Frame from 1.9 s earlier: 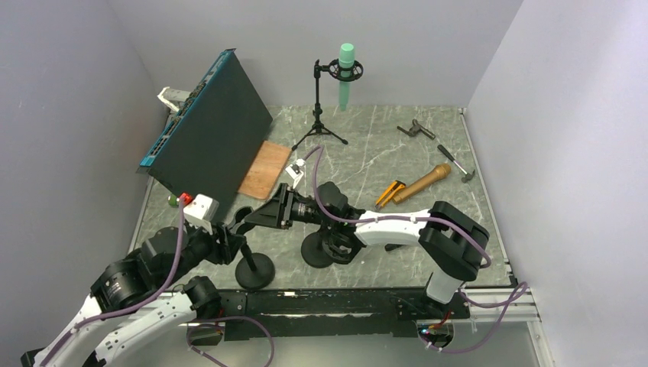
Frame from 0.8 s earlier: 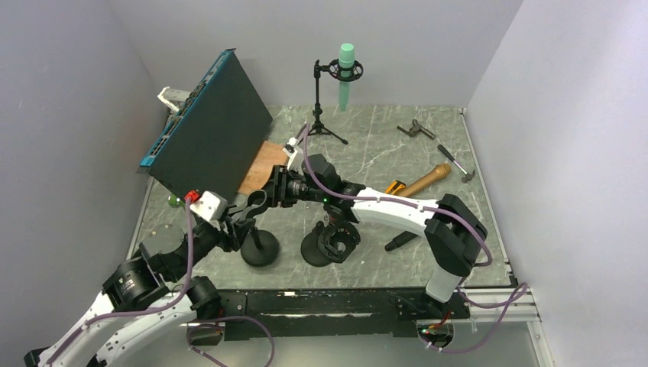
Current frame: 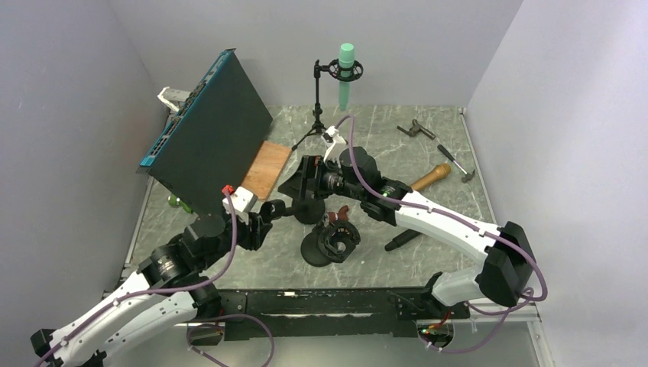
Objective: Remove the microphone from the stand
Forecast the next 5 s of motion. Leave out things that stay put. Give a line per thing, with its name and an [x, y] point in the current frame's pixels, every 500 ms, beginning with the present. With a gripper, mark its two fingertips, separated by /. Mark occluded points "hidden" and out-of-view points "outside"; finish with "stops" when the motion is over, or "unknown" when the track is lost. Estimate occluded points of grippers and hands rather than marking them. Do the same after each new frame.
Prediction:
black round-base stand with clip: [296, 210] [265, 237] [255, 241] [262, 238] [264, 239] [265, 237] [265, 236] [265, 234] stops
robot's left gripper: [256, 215]/[270, 223] [236, 215]/[250, 222] [240, 214]/[254, 223] [247, 215]/[260, 224] [247, 216]/[261, 225] [243, 219]/[257, 227] [242, 221]/[254, 227] [229, 209]/[251, 217] [229, 207]/[254, 215] [239, 190]/[261, 204] [245, 174]/[270, 192]
robot's right gripper: [279, 188]/[301, 185] [273, 189]/[291, 185] [265, 198]/[280, 195] [263, 203]/[277, 200] [258, 214]/[270, 214] [257, 212]/[263, 213] [257, 212]/[262, 213] [262, 205]/[267, 206] [261, 204]/[266, 206] [260, 202]/[274, 203] [268, 180]/[286, 178]

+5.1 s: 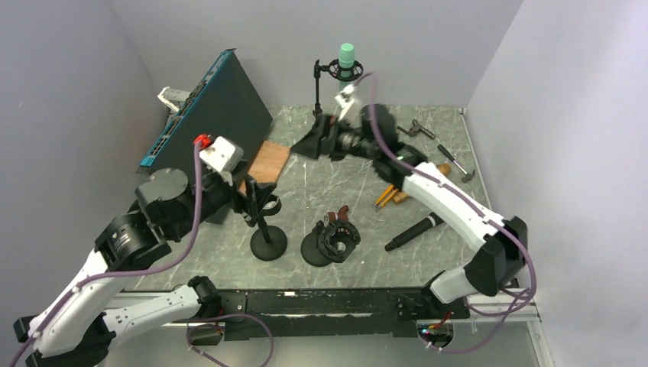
mint green microphone: [345, 76] [345, 76] [345, 76] [347, 73] [343, 69] [342, 79] [353, 99] [355, 113] [355, 114] [356, 114] [357, 106]
black tripod stand with shock mount: [325, 102] [325, 102] [325, 102] [327, 101] [325, 99] [326, 106] [331, 129] [335, 143] stops
robot's left gripper: [250, 163]/[277, 183] [265, 106]/[290, 121] [260, 99]/[281, 102] [253, 106]/[277, 110] [251, 113]/[276, 120] [255, 112]/[280, 120] [275, 111]/[296, 119] [288, 114]/[310, 125] [279, 120]/[302, 135] [280, 123]/[303, 140] [282, 123]/[305, 141]
robot's right gripper: [291, 149]/[310, 150] [352, 65]/[371, 76] [345, 70]/[362, 80] [347, 66]/[357, 76] [348, 71]/[349, 72] [348, 82]/[348, 83] [359, 97]/[358, 99] [363, 104]/[362, 117] [361, 93]/[382, 103] [342, 91]/[372, 88] [349, 99]/[365, 96]

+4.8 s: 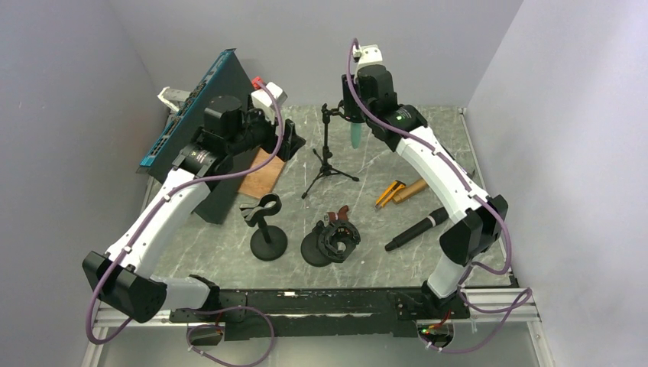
mint green microphone: [356, 114] [357, 93] [403, 88] [429, 113] [420, 177] [409, 198] [405, 203] stops
robot's right gripper: [347, 100]/[364, 97] [350, 74]/[367, 72] [380, 46]/[400, 46] [430, 96]/[449, 103] [433, 158]/[445, 167] [421, 181]/[429, 192] [419, 185]/[427, 197] [415, 179]/[430, 197] [354, 151]/[367, 164] [328, 151]/[330, 162] [326, 151]/[326, 156]

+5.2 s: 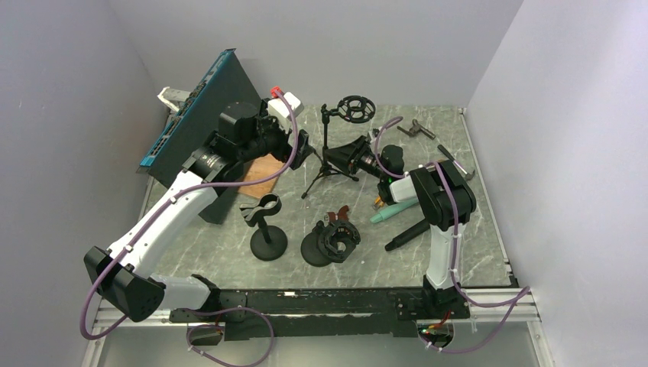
robot's right gripper: [326, 151]/[326, 156] [326, 153]/[327, 155] [324, 153]/[327, 154] [321, 151]/[326, 152] [323, 149]/[327, 157] [323, 150]/[324, 154] [323, 149]/[325, 152] [324, 150]/[328, 153] [332, 148]/[342, 159] [327, 150]/[330, 156] [324, 151]/[324, 152]

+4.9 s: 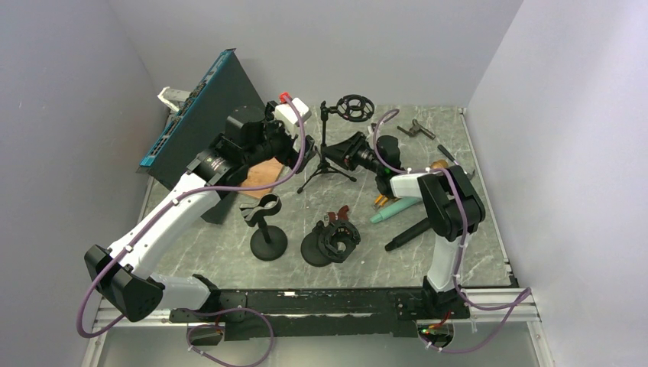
black tripod stand with shock mount: [333, 141] [329, 144] [327, 145] [327, 145] [327, 145] [327, 145] [327, 145] [327, 145] [326, 154] stops
robot's left gripper: [292, 130]/[315, 153] [292, 130]/[315, 152] [292, 130]/[315, 152] [289, 131]/[313, 153] [287, 131]/[311, 153] [279, 128]/[306, 150] [279, 127]/[306, 149] [273, 131]/[301, 152] [271, 142]/[299, 159] [256, 151]/[285, 167] [190, 173]/[219, 192]
robot's right gripper: [324, 149]/[325, 153] [319, 153]/[321, 154] [322, 155]/[333, 165] [347, 141]/[362, 150] [356, 87]/[368, 90] [313, 97]/[323, 97] [311, 103]/[321, 103] [308, 103]/[318, 102] [302, 108]/[320, 103] [333, 113]/[363, 109] [423, 152]/[457, 153]

